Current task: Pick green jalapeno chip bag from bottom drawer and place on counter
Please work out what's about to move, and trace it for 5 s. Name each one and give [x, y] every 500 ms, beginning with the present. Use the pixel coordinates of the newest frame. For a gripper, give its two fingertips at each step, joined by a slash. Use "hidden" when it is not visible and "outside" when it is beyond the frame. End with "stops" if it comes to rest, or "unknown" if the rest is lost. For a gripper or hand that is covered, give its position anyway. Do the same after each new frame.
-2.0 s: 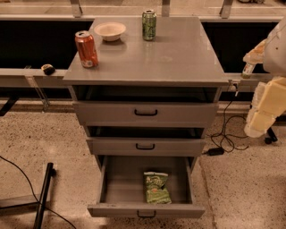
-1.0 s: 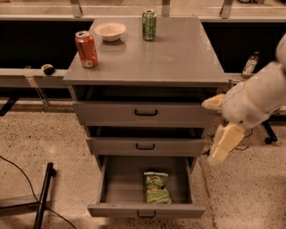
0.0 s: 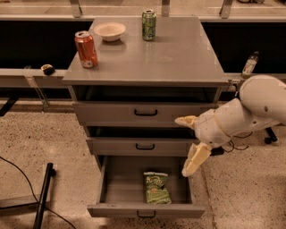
robot gripper: [175, 121]/[185, 174] [167, 136]/[170, 185] [164, 141]/[165, 189] [171, 146]/[169, 193] [181, 158]/[180, 204] [183, 154]/[179, 199] [180, 155]/[176, 198] [173, 157]/[169, 195] [168, 162]/[165, 196] [167, 163]/[165, 197] [166, 164]/[163, 196]

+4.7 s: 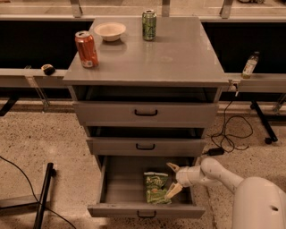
green jalapeno chip bag: [157, 188] [157, 188] [157, 188] [157, 188] [157, 188] [159, 186] [162, 184] [171, 172] [167, 174] [167, 172] [170, 165]
robot gripper: [167, 163]/[165, 198] [166, 165]/[162, 196] [166, 165]/[157, 193] [164, 168]/[154, 190] [160, 174]/[156, 184] [162, 171]/[159, 179] [164, 169]/[163, 174] [169, 160]/[168, 165] [164, 164]/[163, 167] [165, 161]/[164, 165] [168, 154]/[167, 158]

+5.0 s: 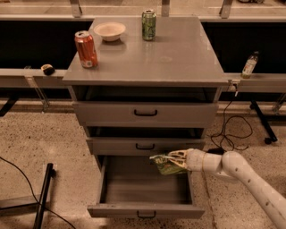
green jalapeno chip bag: [170, 165] [181, 138] [188, 122] [190, 104] [188, 73] [181, 57] [178, 58] [176, 56] [178, 47] [179, 40] [177, 36]
robot gripper: [168, 154]/[167, 158] [179, 125]/[179, 128] [187, 107]/[186, 110] [189, 87]/[189, 91] [186, 51]/[186, 56] [177, 30]/[178, 37] [172, 30]/[173, 38] [168, 28]/[169, 35] [172, 20]/[172, 27] [173, 13]/[174, 21] [172, 10]/[173, 17]

